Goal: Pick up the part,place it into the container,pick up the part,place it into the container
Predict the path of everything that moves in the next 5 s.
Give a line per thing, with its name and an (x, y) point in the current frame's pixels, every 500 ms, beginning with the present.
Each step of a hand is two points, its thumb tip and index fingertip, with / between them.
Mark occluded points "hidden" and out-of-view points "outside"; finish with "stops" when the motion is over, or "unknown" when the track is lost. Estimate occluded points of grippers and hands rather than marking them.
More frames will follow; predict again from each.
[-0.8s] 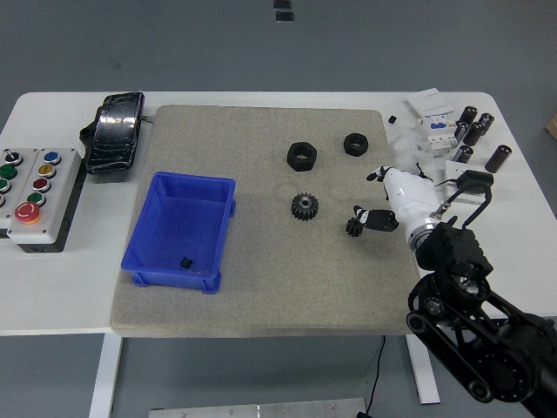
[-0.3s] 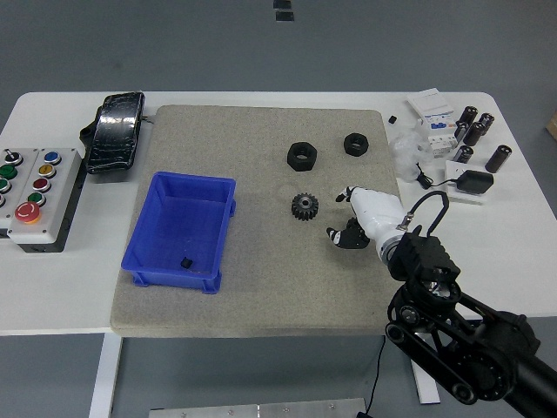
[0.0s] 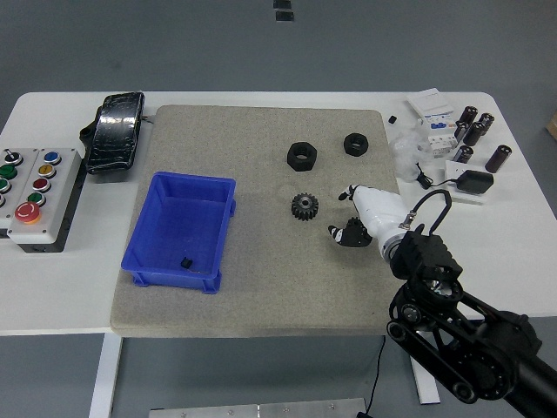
small black gear: (354, 227) (354, 227) (354, 227) (355, 227) (313, 194) (221, 222) (198, 237) (200, 246) (162, 248) (152, 247) (152, 247)
white and black robot hand: (331, 228)/(340, 198) (336, 228)/(347, 198) (342, 230)/(352, 205) (348, 232)/(353, 215) (307, 202)/(310, 182) (222, 234)/(215, 212) (200, 248)/(191, 227) (199, 242)/(189, 223) (214, 217)/(206, 182) (254, 210)/(254, 173) (289, 211)/(298, 177)

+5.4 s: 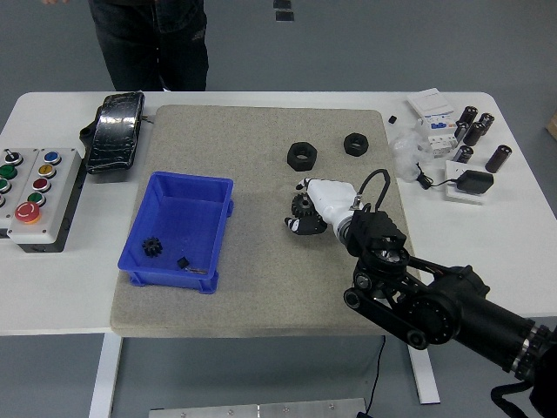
large black gear: (305, 206) (305, 206) (272, 190) (191, 207) (188, 237) (206, 232) stops
white and black robot hand: (287, 220)/(298, 187) (296, 215)/(299, 191) (265, 204)/(265, 175) (190, 226)/(180, 191) (193, 238)/(184, 198) (206, 207)/(216, 153) (333, 149)/(352, 126) (437, 170)/(418, 149) (456, 158)/(441, 137) (447, 122)/(450, 108) (435, 123)/(437, 105)

